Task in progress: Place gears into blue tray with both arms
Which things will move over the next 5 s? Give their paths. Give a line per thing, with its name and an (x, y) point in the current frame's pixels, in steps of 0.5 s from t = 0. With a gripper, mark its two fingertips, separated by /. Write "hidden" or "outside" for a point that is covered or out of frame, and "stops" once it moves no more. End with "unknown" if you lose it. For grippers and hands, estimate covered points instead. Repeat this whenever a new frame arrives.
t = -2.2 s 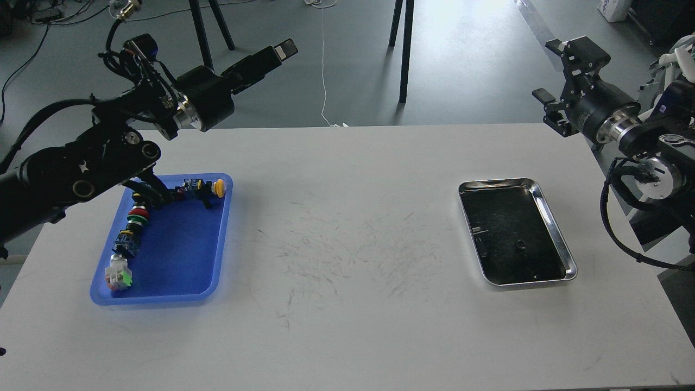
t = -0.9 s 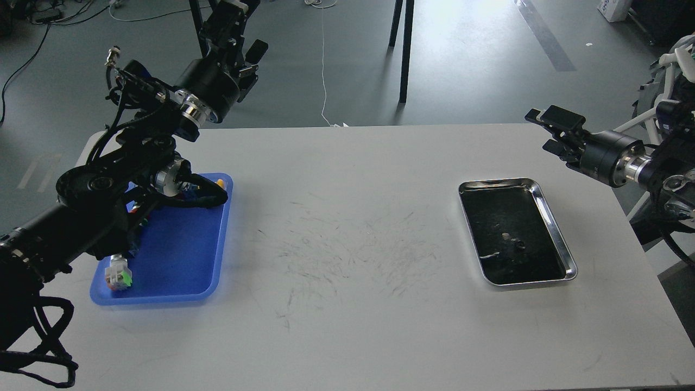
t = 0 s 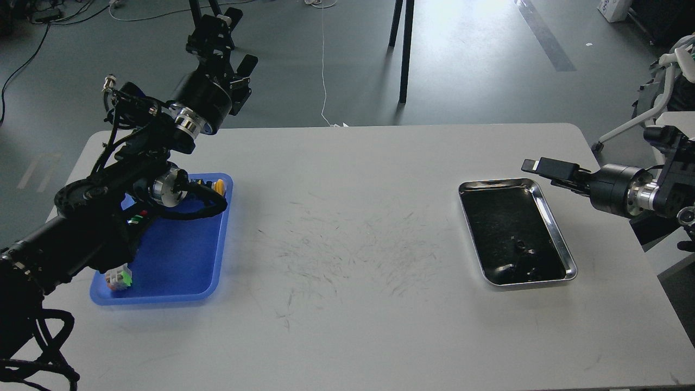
robot's left gripper: (235, 12)/(252, 55) (237, 15)/(254, 57) (239, 16)/(256, 59) (246, 29)/(262, 70) (246, 31)/(262, 72) (246, 31)/(262, 72) (243, 34)/(259, 75) (243, 34)/(259, 75) (242, 38)/(258, 78) stops
robot's right gripper: (524, 170)/(551, 183) (540, 137)/(557, 162) (524, 186)/(551, 196) (525, 223)/(556, 222) (518, 234)/(546, 227) (511, 245)/(537, 236) (517, 247)/(537, 238) (520, 246)/(534, 241) stops

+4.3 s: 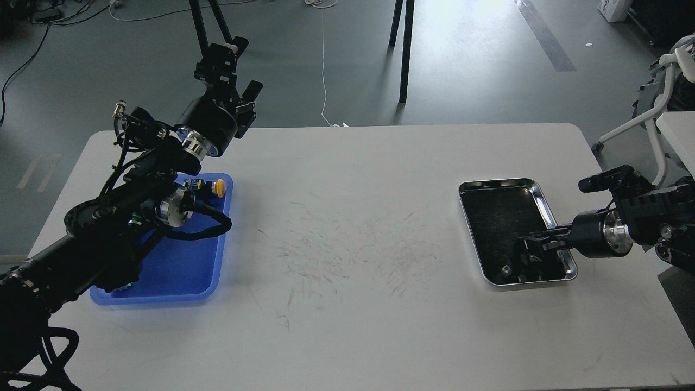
small black gear: (497, 258) (497, 258) (497, 258) (497, 258) (497, 258) (497, 258) (497, 258) (497, 258) (497, 258) (500, 253) (505, 237)
robot's right gripper: (518, 246)/(534, 240) (522, 246)/(535, 241) (516, 246)/(524, 243) (516, 246)/(524, 243) (516, 247)/(521, 246) (516, 238)/(522, 236) (513, 240)/(528, 235) (507, 251)/(521, 245) (504, 253)/(514, 248) (506, 250)/(513, 247) (507, 236)/(515, 233)

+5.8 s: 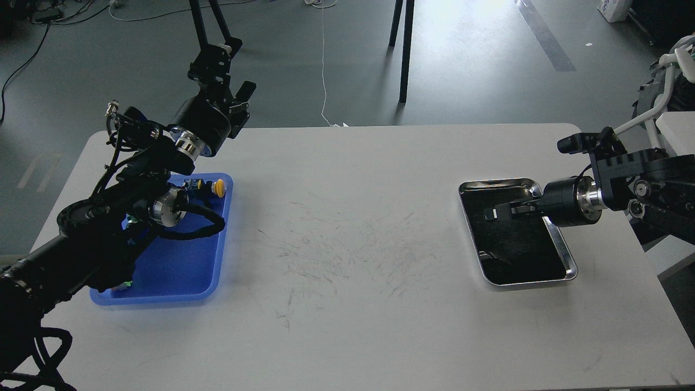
small black gear: (485, 218) (463, 216) (437, 219) (409, 235) (379, 243) (372, 242) (362, 243) (361, 248) (364, 252) (375, 261) (375, 263)
robot's left gripper: (235, 42)/(251, 82) (235, 42)/(250, 82) (234, 42)/(250, 82) (233, 43)/(248, 82) (232, 45)/(247, 85) (232, 46)/(247, 85) (229, 50)/(244, 89) (225, 51)/(240, 90) stops
robot's right gripper: (487, 217)/(495, 216) (472, 208)/(479, 209) (440, 216)/(446, 217) (410, 232)/(416, 233) (380, 242)/(386, 242) (375, 240)/(381, 240) (360, 241)/(367, 242) (361, 245)/(368, 246) (362, 244)/(371, 246) (359, 237)/(374, 239) (357, 197)/(381, 209)

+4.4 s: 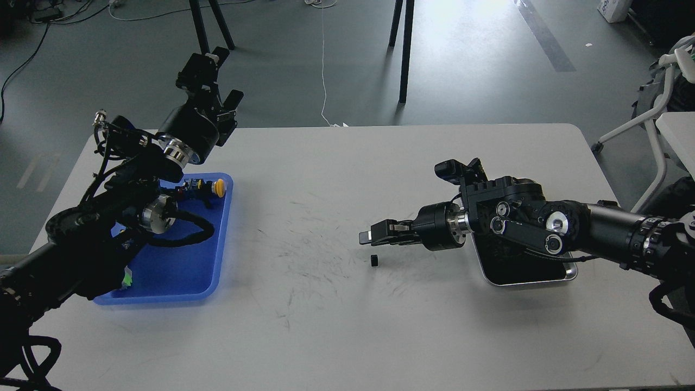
robot's left gripper: (222, 51)/(238, 90) (221, 52)/(236, 91) (226, 65)/(240, 103) (284, 101)/(287, 136) (339, 134)/(334, 164) (373, 177)/(356, 194) (394, 229)/(368, 228) (405, 257)/(380, 239) (401, 275)/(383, 255) (389, 266)/(373, 247) (387, 265)/(378, 253)
robot's right gripper: (361, 239)/(374, 241) (356, 203)/(382, 214) (392, 123)/(410, 145) (450, 59)/(456, 94) (476, 29)/(476, 69) (490, 1)/(482, 46) (513, 12)/(501, 57) (520, 26)/(506, 70) (529, 19)/(512, 64) (525, 20)/(509, 65) (524, 22)/(508, 66)

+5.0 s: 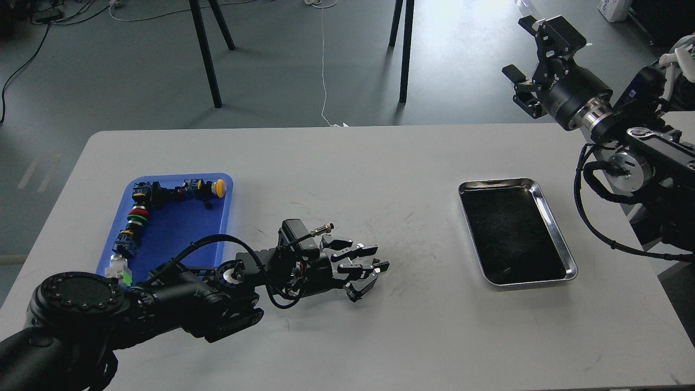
small black gear: (376, 263) (376, 260) (363, 243) (348, 226) (324, 211) (307, 202) (283, 197) (248, 207) (224, 223) (209, 235) (197, 239)
robot's left gripper: (387, 265)/(378, 253) (385, 259)/(382, 255) (387, 243)/(385, 239) (357, 228)/(354, 223) (332, 203)/(329, 198) (316, 204)/(314, 199) (292, 198)/(290, 193) (255, 212)/(254, 206) (231, 225)/(230, 219) (216, 238)/(216, 232) (202, 244)/(203, 237)
robot's right gripper: (524, 22)/(507, 67) (520, 25)/(504, 69) (522, 22)/(506, 67) (539, 17)/(519, 62) (538, 31)/(519, 74) (538, 38)/(520, 80) (538, 47)/(519, 89) (540, 45)/(520, 88) (540, 45)/(520, 87) (543, 48)/(523, 90) (542, 51)/(523, 92)

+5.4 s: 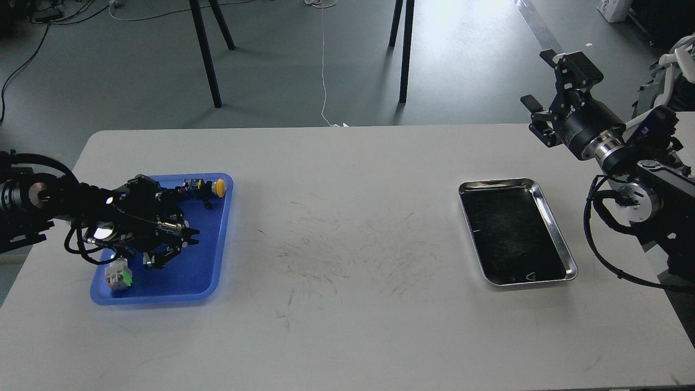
robot's left gripper: (196, 245)/(196, 235) (193, 250)/(194, 229) (188, 256)/(189, 222) (188, 257)/(186, 214) (201, 241)/(200, 231) (203, 254)/(201, 213) (198, 258)/(198, 220) (198, 251)/(197, 228) (204, 245)/(203, 234) (210, 248)/(209, 239) (207, 253)/(206, 247)

